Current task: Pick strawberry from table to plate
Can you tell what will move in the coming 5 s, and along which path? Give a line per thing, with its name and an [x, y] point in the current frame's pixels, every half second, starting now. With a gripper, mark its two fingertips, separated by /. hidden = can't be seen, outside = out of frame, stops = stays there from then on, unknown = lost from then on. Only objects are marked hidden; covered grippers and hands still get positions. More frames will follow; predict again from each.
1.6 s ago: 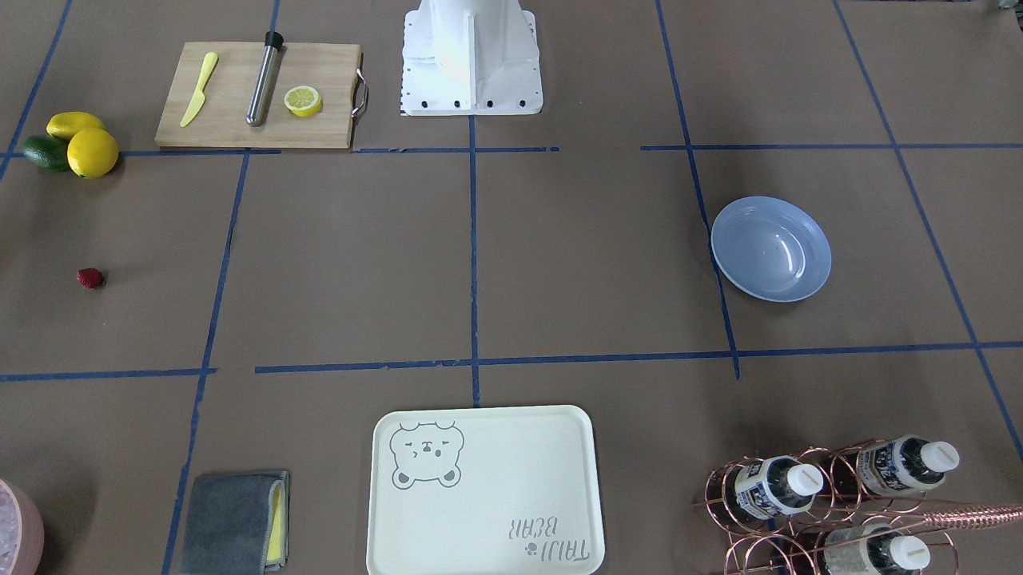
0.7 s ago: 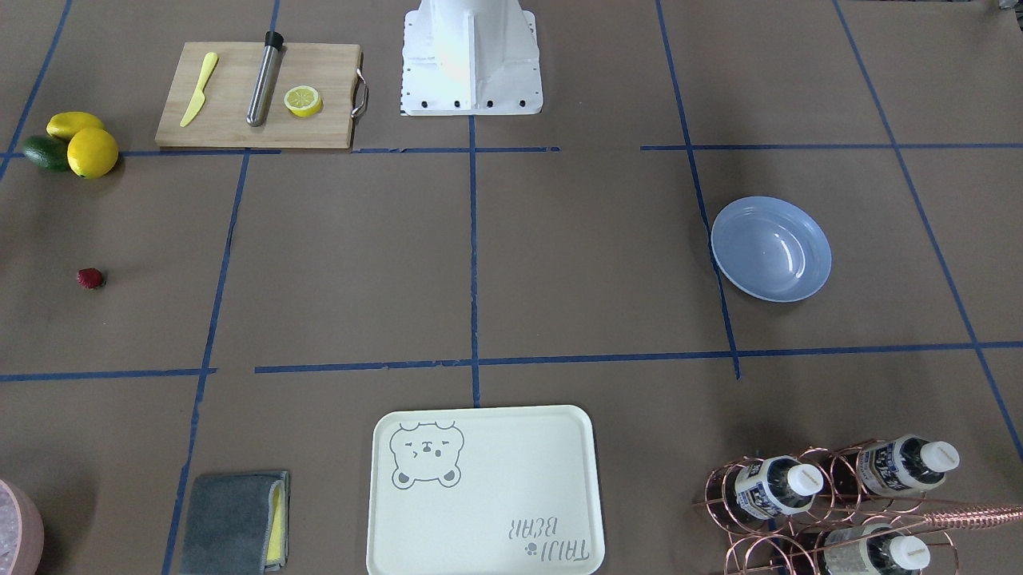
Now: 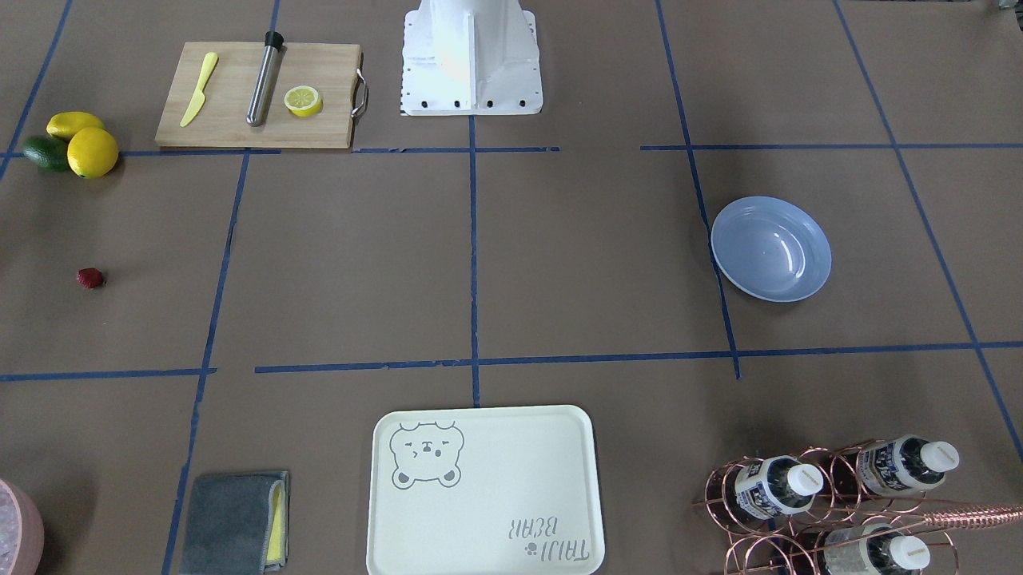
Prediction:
blue plate: [770, 249] [770, 249] [770, 249] [770, 249] [770, 249] [770, 249] [770, 249] [768, 248] [727, 245] [624, 237] [538, 243]
robot's left gripper: outside outside outside [997, 214]/[947, 193] [909, 242]/[863, 227] [866, 257]/[823, 244] [846, 260]/[805, 247] [828, 258]/[805, 250] [798, 250]/[795, 249] [682, 237]/[680, 236] [550, 238]/[547, 237]

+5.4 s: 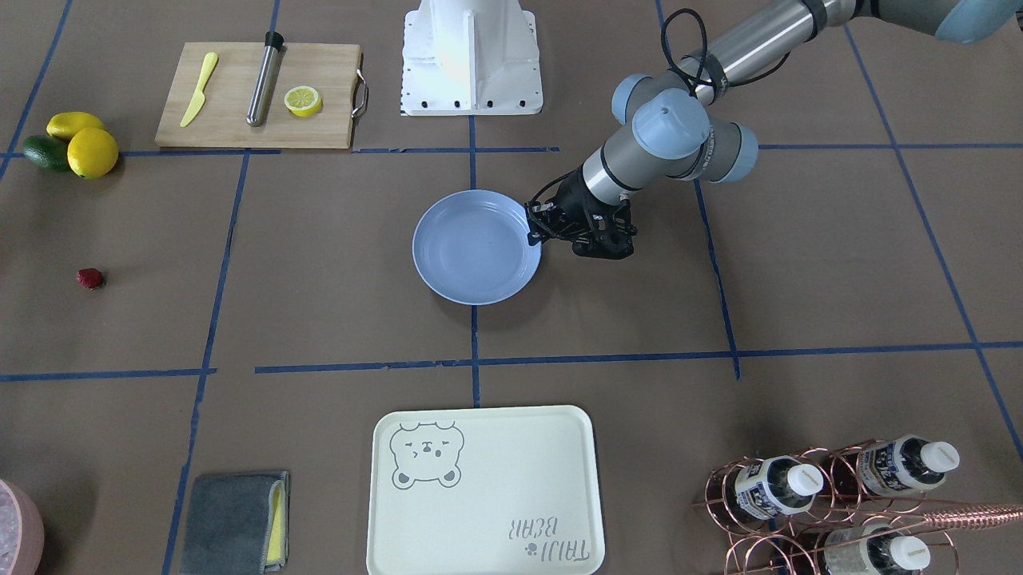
red strawberry: [90, 278] [90, 278] [90, 278] [90, 278] [90, 278] [90, 278] [90, 278] [90, 278] [90, 278] [138, 272] [197, 265]
robot's left gripper: [534, 241]/[531, 241] [529, 239]/[526, 239] [525, 239]/[522, 238] [537, 242]/[508, 237] [598, 238]/[557, 228] [649, 233]/[607, 222] [653, 232]/[611, 221] [653, 231]/[612, 219] [656, 230]/[614, 218] [660, 229]/[618, 217] [712, 224]/[669, 209]
robot's right gripper: outside outside outside outside [49, 236]/outside [106, 275]/[50, 281] [110, 280]/[62, 285] [105, 281]/[69, 284] [105, 281]/[75, 284] [124, 277]/[105, 280] [256, 265]/[239, 267]

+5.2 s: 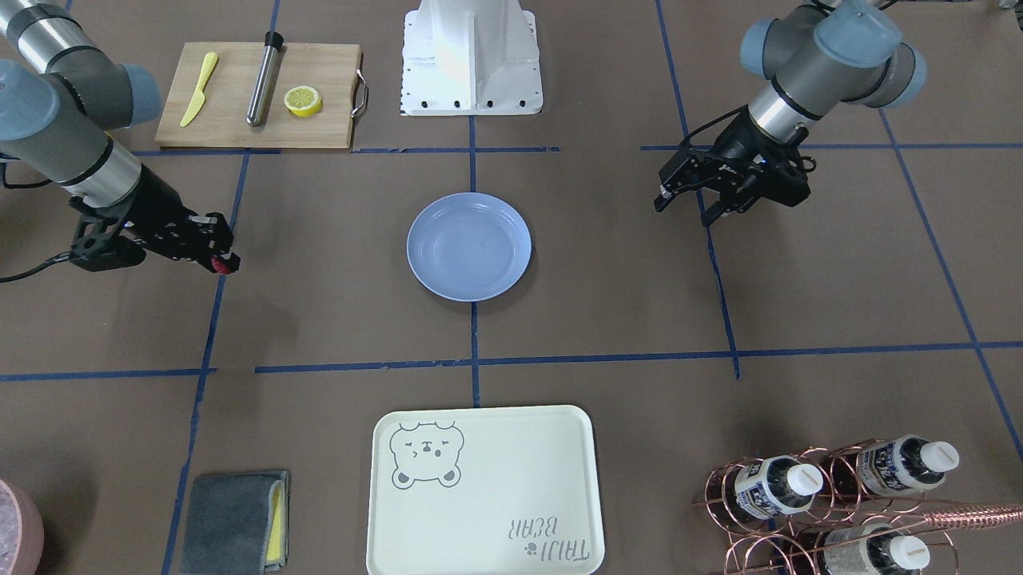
red strawberry: [222, 262] [404, 225] [476, 215] [473, 224] [470, 233] stops
robot's left gripper: [755, 227]/[710, 211] [861, 214]/[813, 193] [887, 212]/[837, 189] [889, 212]/[837, 188] [889, 212]/[837, 188] [888, 212]/[837, 189] [888, 212]/[837, 189] [889, 212]/[837, 189] [895, 214]/[843, 191] [975, 227]/[917, 206] outside
robot's right gripper: [325, 251]/[309, 253] [464, 220]/[447, 221] [497, 238]/[480, 236] [490, 243]/[472, 240] [483, 246]/[465, 242] [480, 249]/[462, 245] [478, 251]/[460, 247] [491, 248]/[442, 238] [407, 199]/[351, 191] [166, 193]/[97, 193] outside

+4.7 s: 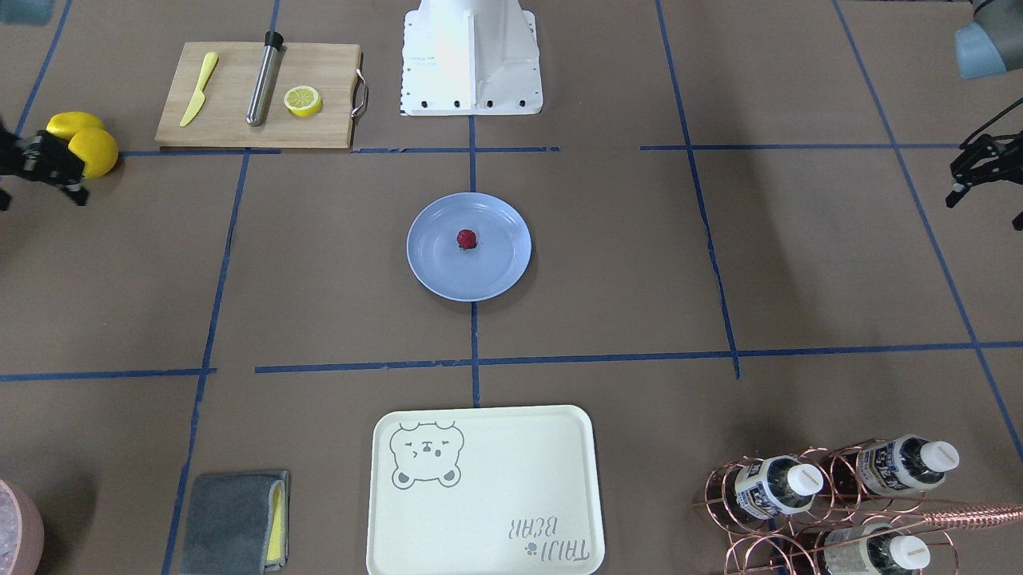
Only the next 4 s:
robot's left gripper: [1012, 227]/[950, 206] outside outside outside outside outside outside stops
robot's right gripper: [78, 201]/[6, 205] outside outside outside outside outside stops

